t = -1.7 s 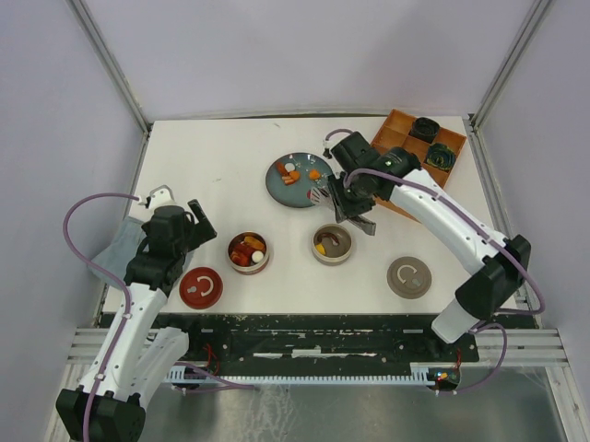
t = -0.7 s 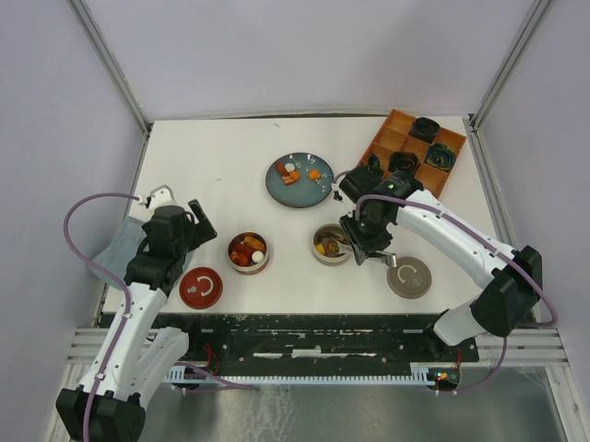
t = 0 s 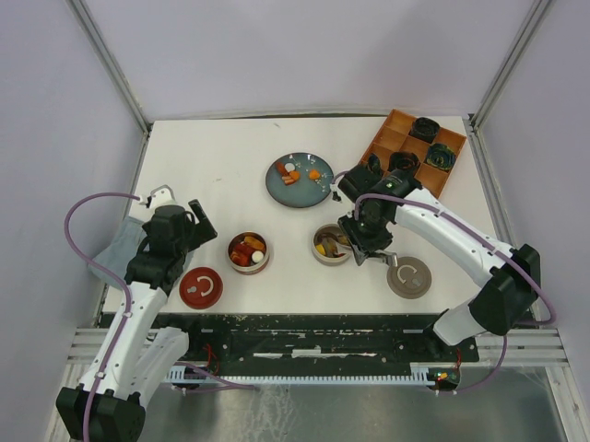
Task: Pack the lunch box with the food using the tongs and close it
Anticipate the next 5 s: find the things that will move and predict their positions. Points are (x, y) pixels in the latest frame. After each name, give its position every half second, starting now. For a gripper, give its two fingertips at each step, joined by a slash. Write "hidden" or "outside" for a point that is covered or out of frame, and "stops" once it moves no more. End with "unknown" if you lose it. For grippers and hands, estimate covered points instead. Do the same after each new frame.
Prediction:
metal tongs: (363, 250) (356, 256) (356, 243) (360, 220) (345, 207) (320, 195) (304, 186) (297, 179) stops
robot's right gripper: (356, 263)/(369, 257) (357, 267)/(368, 261) (349, 256)/(361, 248) (358, 225)/(372, 219) (341, 219)/(357, 214) (313, 204)/(328, 199) (300, 197)/(313, 192) (293, 190)/(306, 184) stops

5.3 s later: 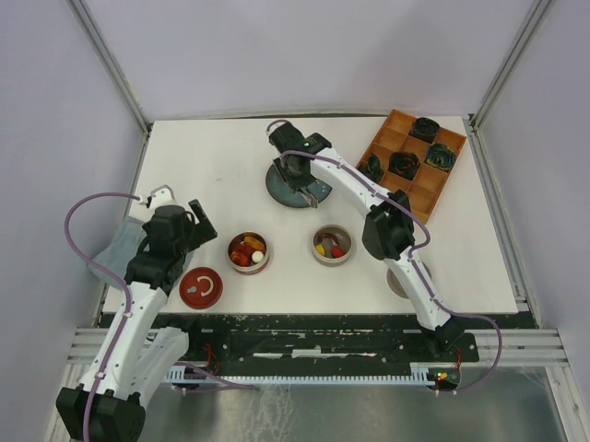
metal tongs: (296, 183) (296, 184) (298, 183) (308, 183) (340, 200) (352, 236) (350, 241) (351, 243) (353, 244) (350, 238) (346, 227)
red-brown sausage: hidden hidden hidden (290, 167) (312, 177) hidden hidden hidden hidden hidden (345, 242)
robot's right gripper: (293, 191)/(304, 186) (293, 193)/(302, 188) (294, 191)/(301, 188) (305, 187)/(312, 184) (340, 212)/(348, 207) (354, 247)/(362, 241) (353, 252)/(361, 245) (356, 256)/(364, 248) (356, 257)/(367, 245) (350, 252)/(361, 242) (337, 233)/(350, 224)

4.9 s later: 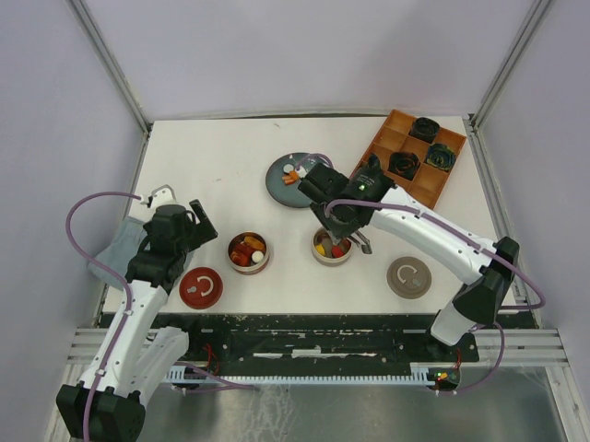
metal tongs: (347, 229) (344, 210) (331, 194) (324, 184) (324, 179) (321, 178) (320, 178) (320, 178) (325, 178) (337, 194) (353, 226)
round orange food piece: hidden (314, 174) hidden hidden hidden hidden hidden hidden hidden (316, 184) (328, 217)
robot's right gripper: (338, 235)/(351, 226) (339, 218)/(353, 212) (331, 209)/(344, 204) (324, 197)/(337, 191) (324, 194)/(337, 188) (322, 194)/(334, 188) (320, 193)/(332, 186) (323, 193)/(333, 188) (326, 191)/(335, 186) (334, 202)/(344, 197) (350, 238)/(360, 234)

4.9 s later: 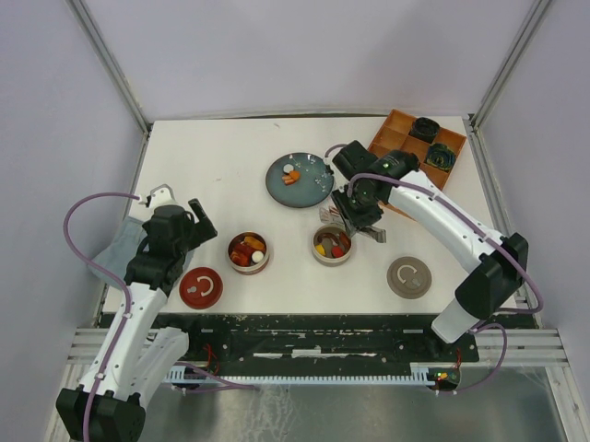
metal tongs: (352, 224) (356, 241) (352, 243) (351, 243) (353, 245) (357, 248) (352, 238) (345, 225) (332, 210) (319, 194) (309, 183)
round orange food piece: (327, 215) (330, 235) (327, 239) stops
robot's right gripper: (348, 234)/(358, 229) (351, 252)/(361, 247) (346, 253)/(357, 248) (345, 255)/(359, 249) (348, 257)/(359, 252) (352, 259)/(361, 254) (352, 258)/(362, 253) (344, 233)/(357, 227) (328, 222)/(342, 216) (314, 204)/(328, 199) (306, 190)/(320, 187)

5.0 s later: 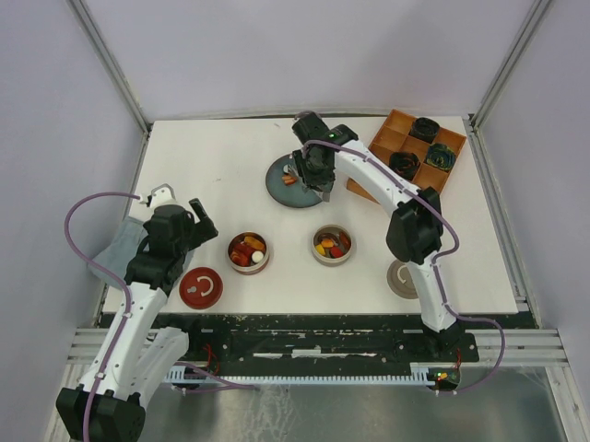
metal tongs: (308, 182) (307, 181) (307, 181) (308, 181) (313, 183) (321, 187) (332, 200) (343, 217) (354, 233) stops
small orange food chunk: (295, 175) (295, 175) (295, 175) (295, 175) (298, 176) (305, 178) (314, 194) (325, 214) (336, 234) (339, 239) (338, 239)
robot's right gripper: (305, 189)/(319, 186) (303, 189)/(317, 186) (303, 187)/(316, 187) (303, 190)/(315, 189) (304, 189)/(315, 188) (316, 195)/(324, 194) (328, 196)/(336, 195) (353, 232)/(361, 228) (355, 248)/(363, 242) (351, 242)/(361, 234) (352, 245)/(363, 237)

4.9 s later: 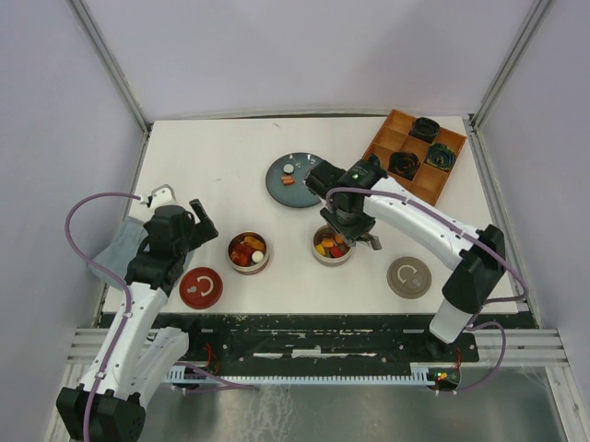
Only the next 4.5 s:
metal tongs: (355, 236) (358, 246) (351, 246) (346, 246) (350, 241) (354, 246) (357, 250) (339, 223) (311, 190) (304, 188)
small orange food chunk: (338, 239) hidden hidden hidden (327, 233) (322, 235) (316, 237) stops
robot's right gripper: (352, 244)/(362, 236) (356, 258)/(367, 251) (350, 258)/(362, 251) (340, 258)/(351, 252) (346, 249)/(358, 242) (343, 249)/(351, 245) (354, 261)/(361, 257) (334, 233)/(345, 227) (308, 201)/(320, 195) (302, 204)/(315, 197)

